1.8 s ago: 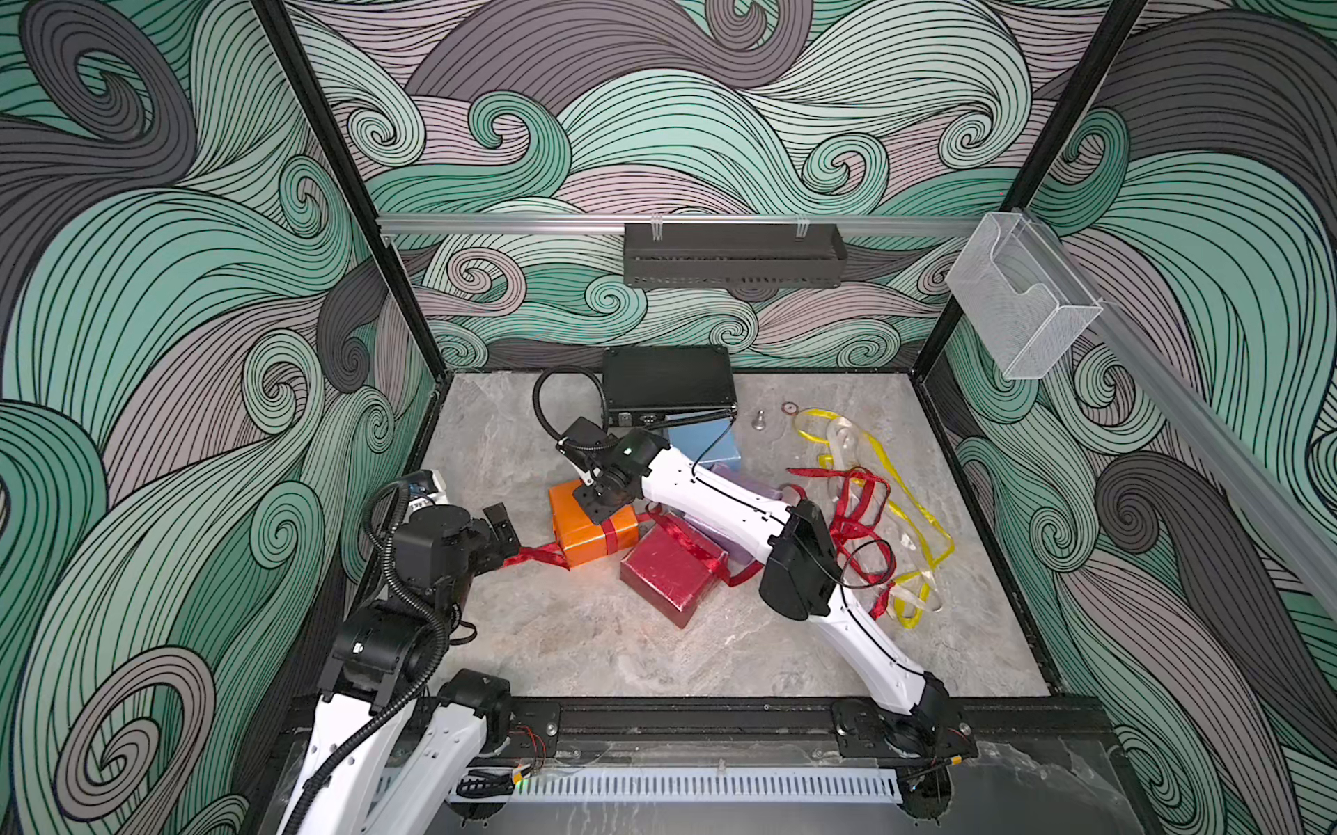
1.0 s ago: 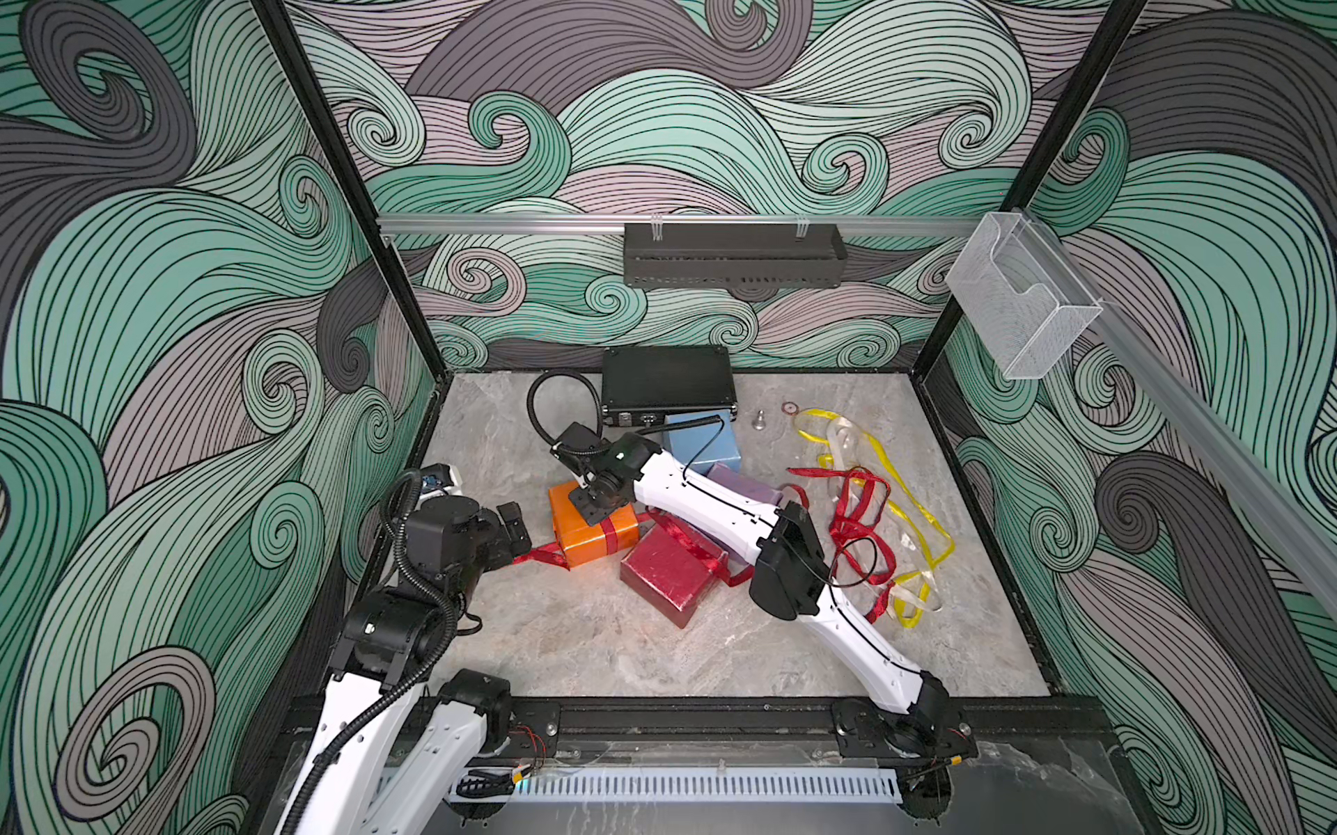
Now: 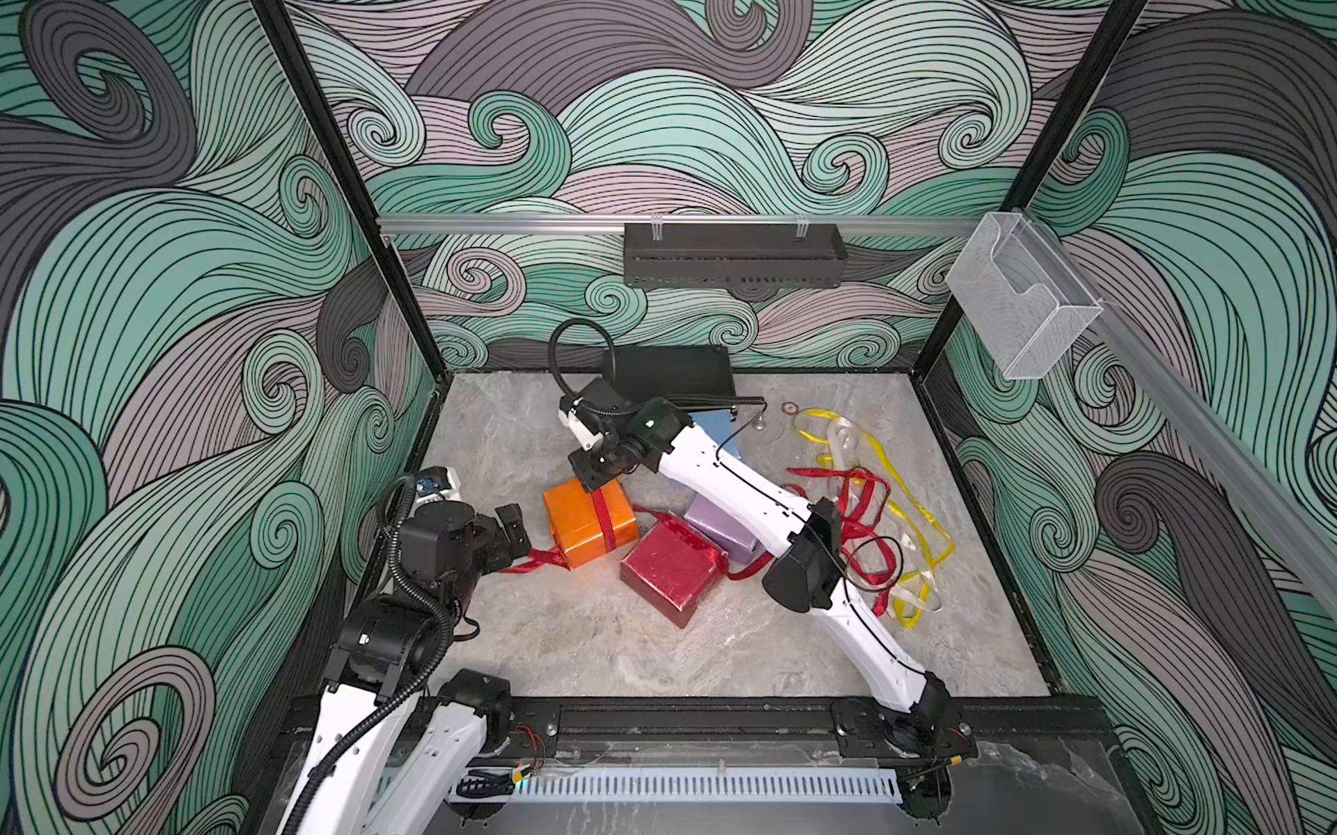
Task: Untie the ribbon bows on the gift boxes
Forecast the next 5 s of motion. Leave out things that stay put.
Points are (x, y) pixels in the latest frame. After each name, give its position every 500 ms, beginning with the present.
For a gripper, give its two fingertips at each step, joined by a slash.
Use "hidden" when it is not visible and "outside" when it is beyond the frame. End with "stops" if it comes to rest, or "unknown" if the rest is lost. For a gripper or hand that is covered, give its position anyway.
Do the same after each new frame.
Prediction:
long red ribbon: (633, 530) (626, 486) (637, 423) (736, 346) (924, 325) (985, 435) (849, 461) (830, 490) (811, 520) (794, 547) (794, 555)
robot's left gripper: (456, 530)/(518, 509) (458, 529)/(519, 508) (460, 528)/(521, 508) (477, 527)/(536, 510) (487, 527)/(545, 512) (499, 528)/(556, 515) (509, 529)/(566, 520) (515, 530)/(572, 523) stops
robot's right gripper: (586, 469)/(586, 469) (585, 371)/(586, 370) (642, 260)/(643, 260) (776, 165)/(777, 164) (1331, 60)/(1333, 59) outside (922, 210)/(924, 210) (912, 343)/(913, 343) (831, 453)/(866, 480) (757, 454)/(785, 461) (699, 533)/(721, 526)

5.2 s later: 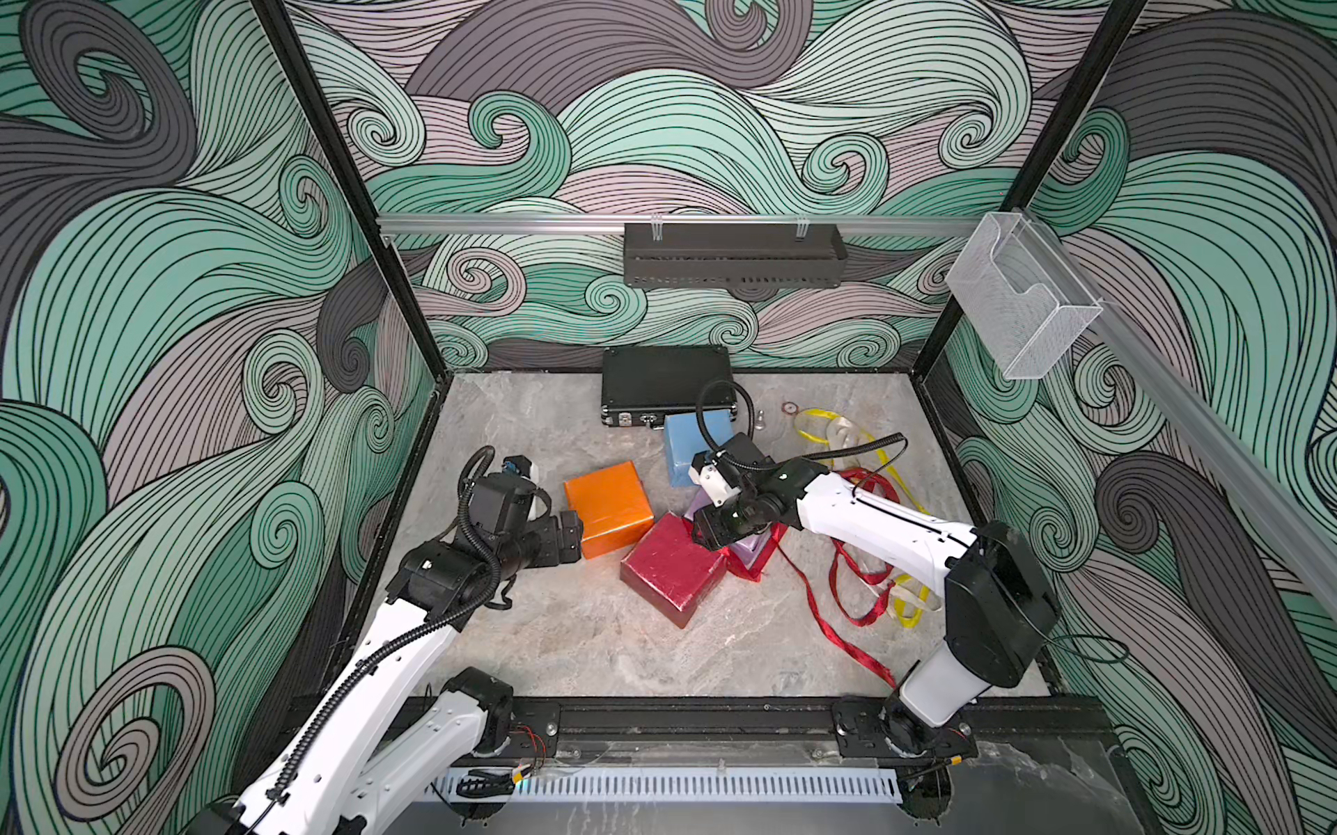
long red ribbon: (794, 557) (794, 557) (796, 555) (805, 518) (822, 527) (832, 538) stops
robot's left gripper: (524, 532)/(581, 527) (525, 532)/(581, 527) (525, 532)/(582, 527) (527, 533)/(584, 529) (529, 533)/(586, 530) (530, 533)/(587, 530) (509, 528)/(569, 524) (462, 504)/(528, 495) (485, 434)/(545, 420) (442, 504)/(493, 480) (464, 495)/(514, 481)
robot's right gripper: (694, 538)/(716, 529) (693, 536)/(705, 531) (700, 525)/(700, 525) (771, 392)/(772, 392) (958, 317)/(959, 317) (895, 443)/(897, 445) (838, 452)/(879, 481) (872, 458)/(919, 484) (809, 479)/(862, 477) (833, 488)/(886, 491) (838, 484)/(891, 487)

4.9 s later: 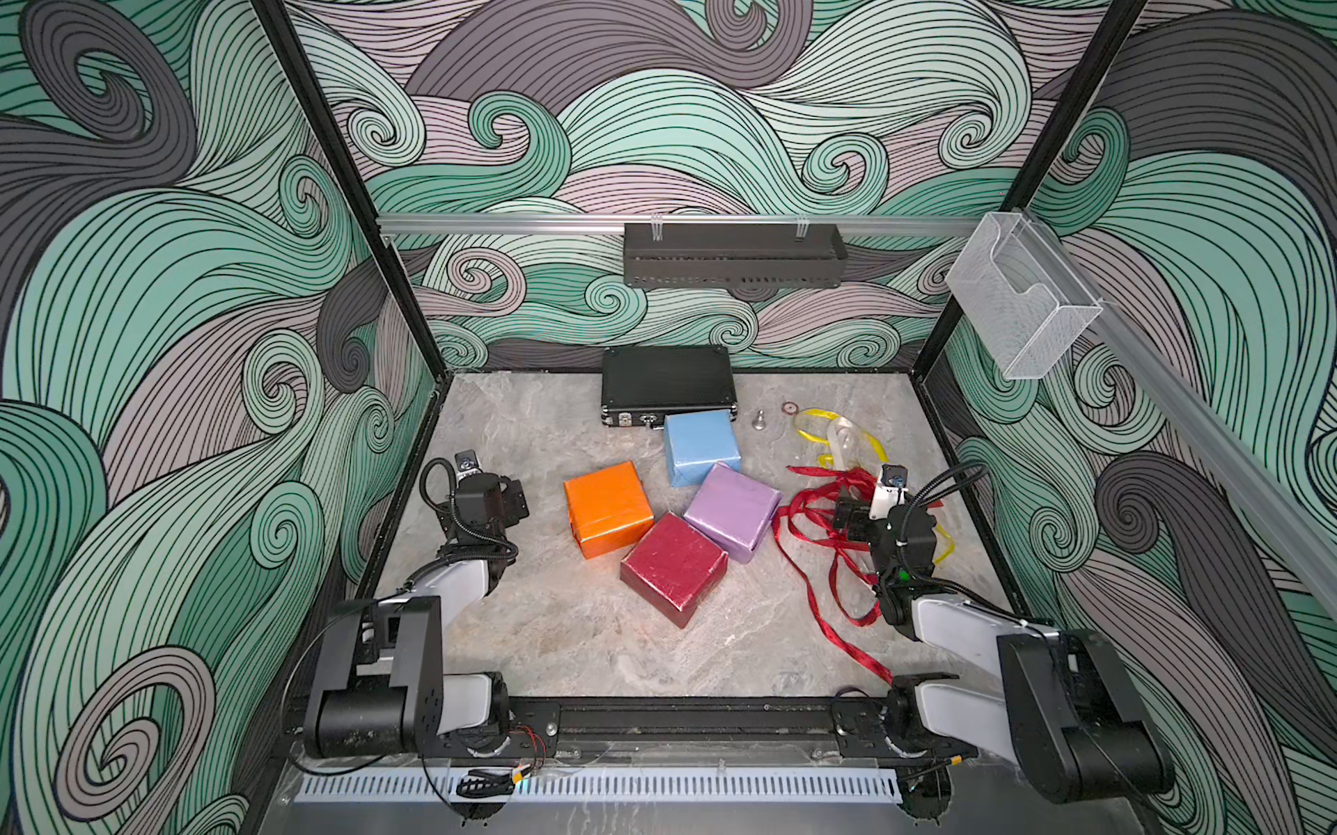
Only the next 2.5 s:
robot's left gripper: (455, 502)/(506, 486) (491, 491)/(540, 487) (486, 476)/(536, 471) stops
robot's right gripper: (841, 488)/(895, 491) (822, 499)/(873, 496) (836, 462)/(887, 464) (832, 472)/(882, 474) stops

